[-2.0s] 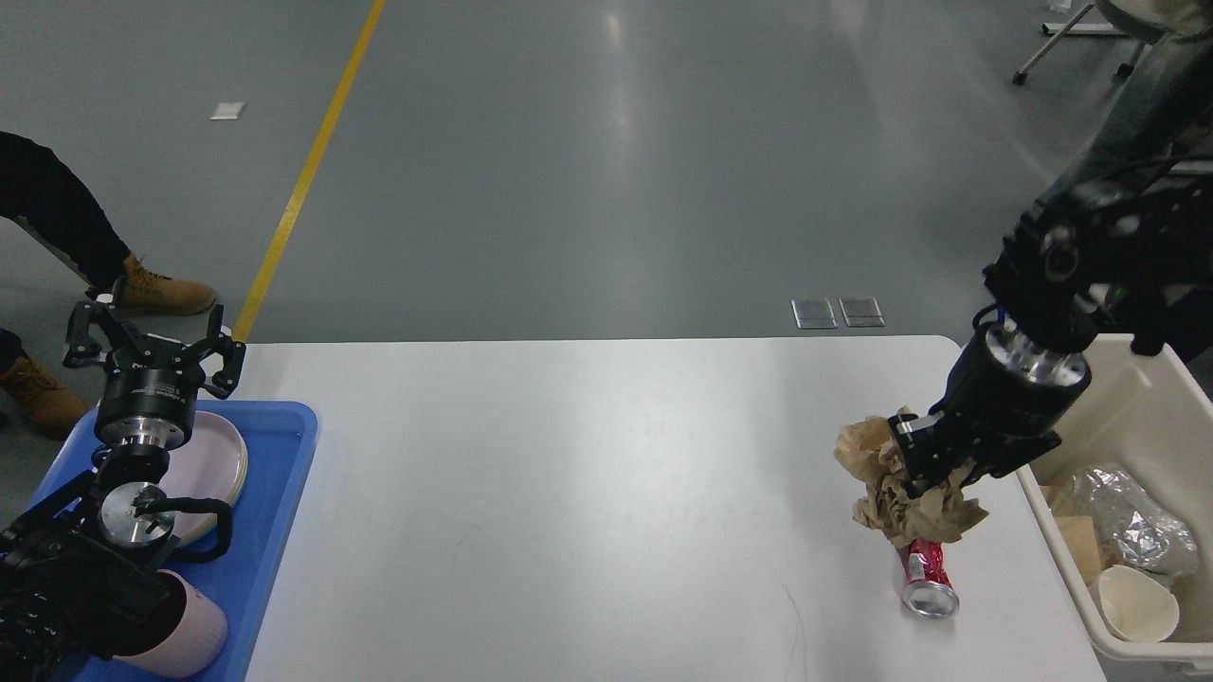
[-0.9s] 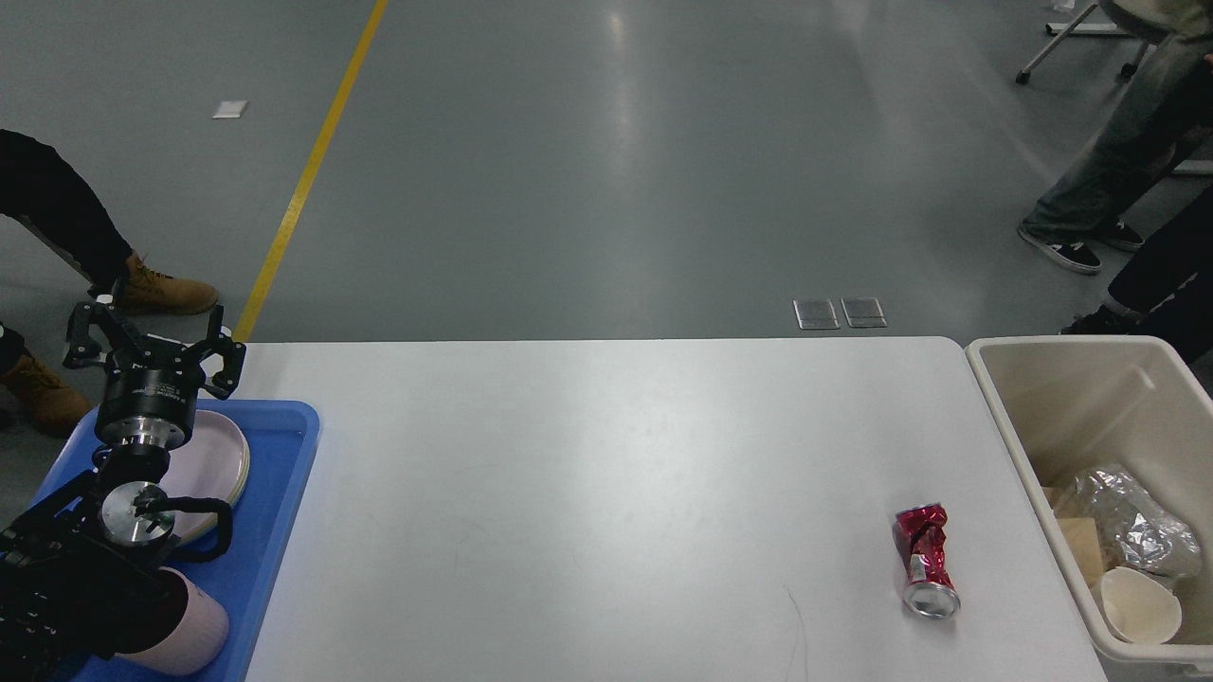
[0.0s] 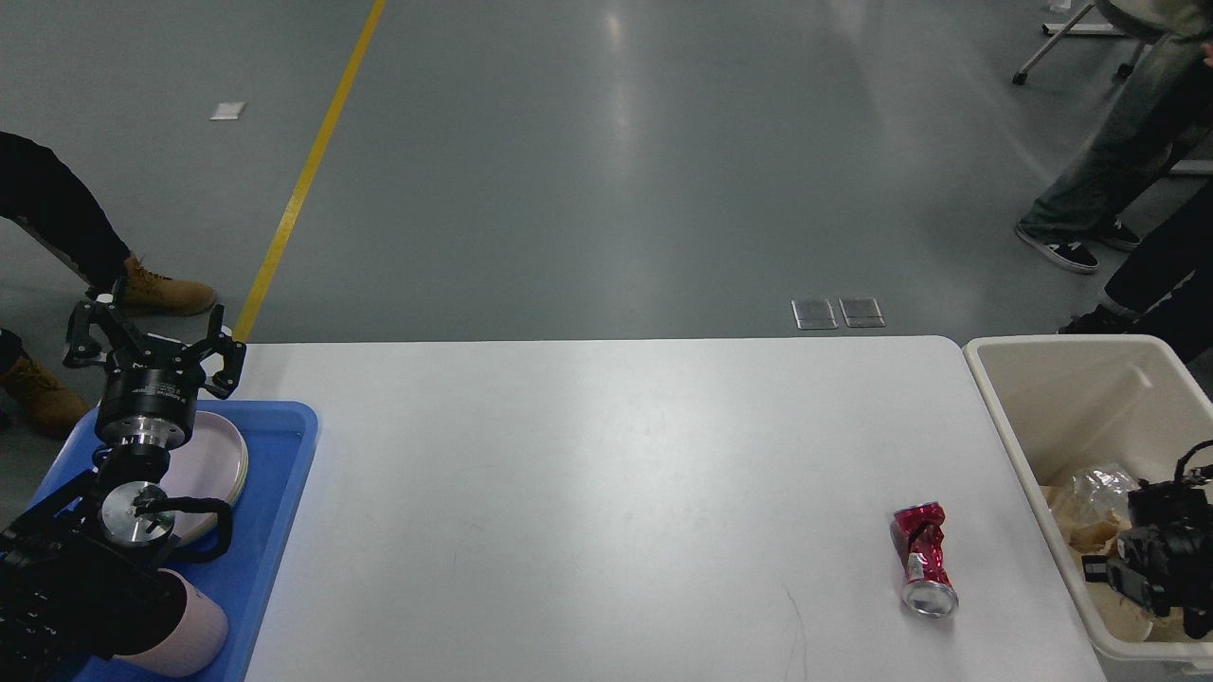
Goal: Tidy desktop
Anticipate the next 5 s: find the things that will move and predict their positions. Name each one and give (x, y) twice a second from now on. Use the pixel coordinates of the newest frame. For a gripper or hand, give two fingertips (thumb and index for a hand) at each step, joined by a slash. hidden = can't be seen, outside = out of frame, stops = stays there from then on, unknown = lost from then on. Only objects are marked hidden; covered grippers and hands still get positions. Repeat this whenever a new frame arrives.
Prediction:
robot's right gripper: (1158, 579)/(1158, 579) (1109, 546)/(1198, 553) (1113, 550)/(1209, 560) (1177, 414)/outside (1034, 212)/(1154, 190) (865, 183)/(973, 150) (954, 403)/(1054, 379) (923, 502)/(1013, 491) (916, 559)/(1001, 556) (906, 565)/(989, 566) (890, 578)/(967, 580)

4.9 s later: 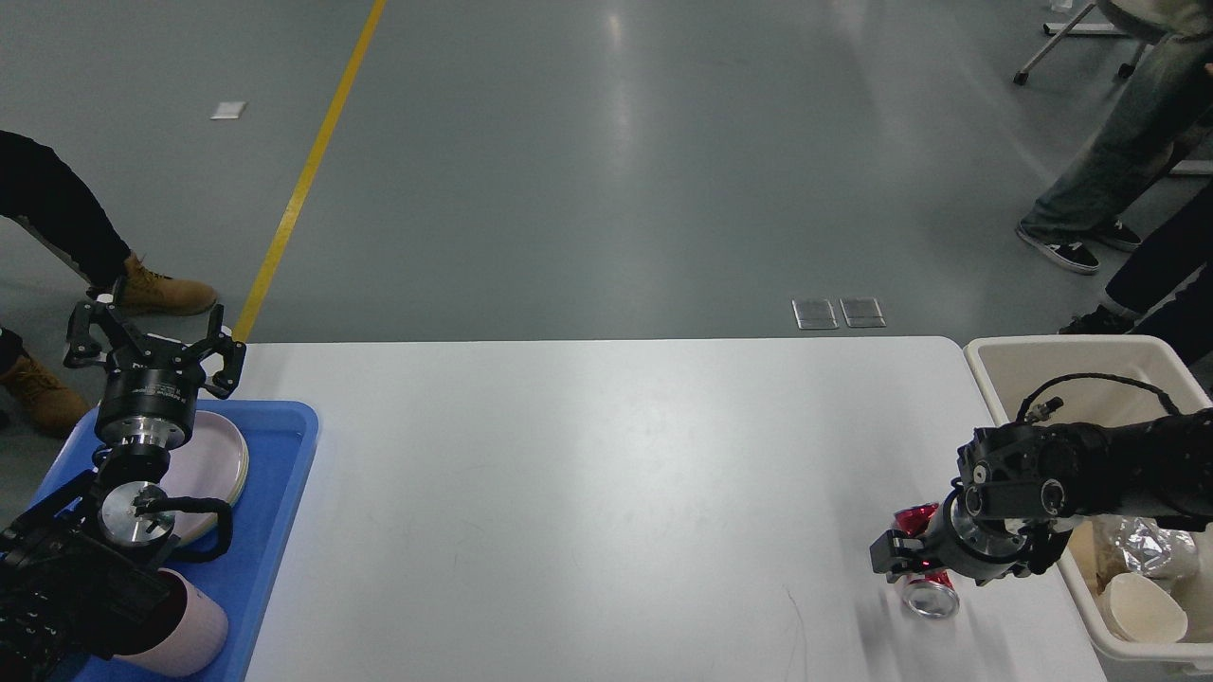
crushed red can: (925, 559) (926, 562) (935, 578) (976, 545) (1037, 397) (1099, 249) hidden hidden hidden hidden hidden
robot's right gripper: (892, 579)/(971, 580) (891, 583)/(941, 584) (924, 594)/(926, 594) (967, 569)/(967, 569) (1084, 380)/(1084, 380) (1063, 238)/(1063, 238) outside outside (1179, 509)/(1179, 509) (1133, 545)/(1133, 545) (1097, 556)/(1158, 553)

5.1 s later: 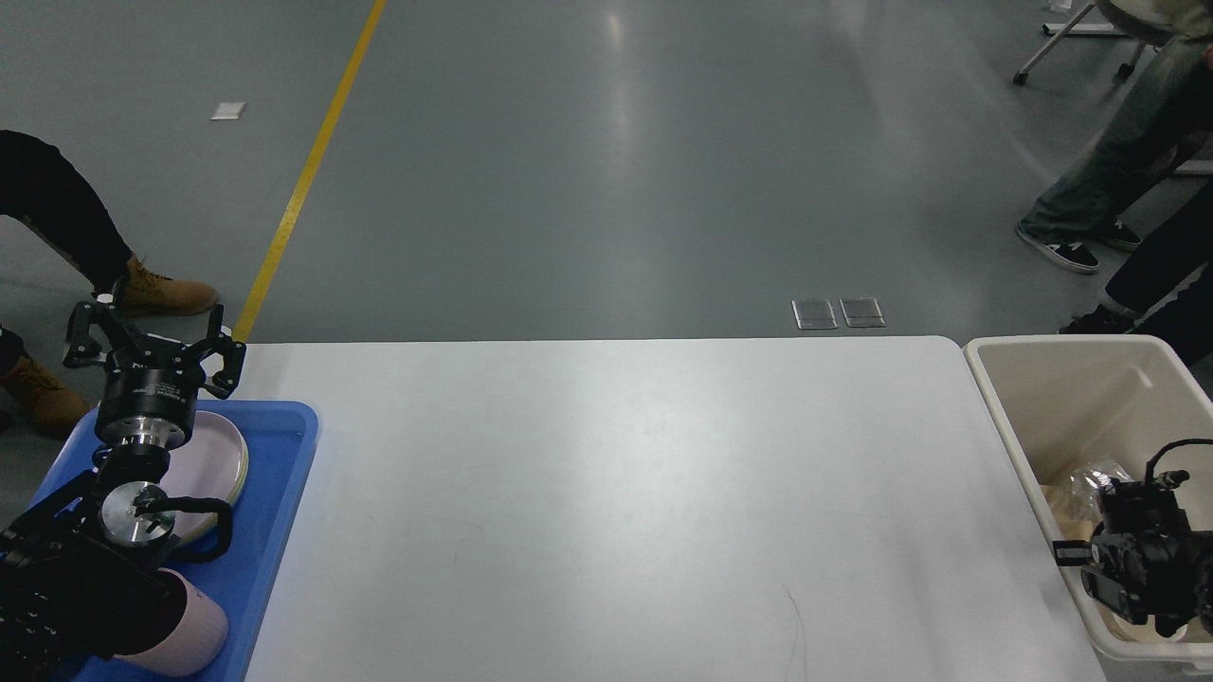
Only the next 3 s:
human hand: outside outside outside outside outside (52, 156)/(47, 172) (80, 161)/(74, 180)
robot's right gripper: (1091, 552)/(1160, 550) (1106, 439)/(1200, 458) (1156, 206)/outside (1125, 85)/(1173, 160) (973, 53)/(1011, 129) (799, 154)/(804, 232) (697, 239)/(669, 310)

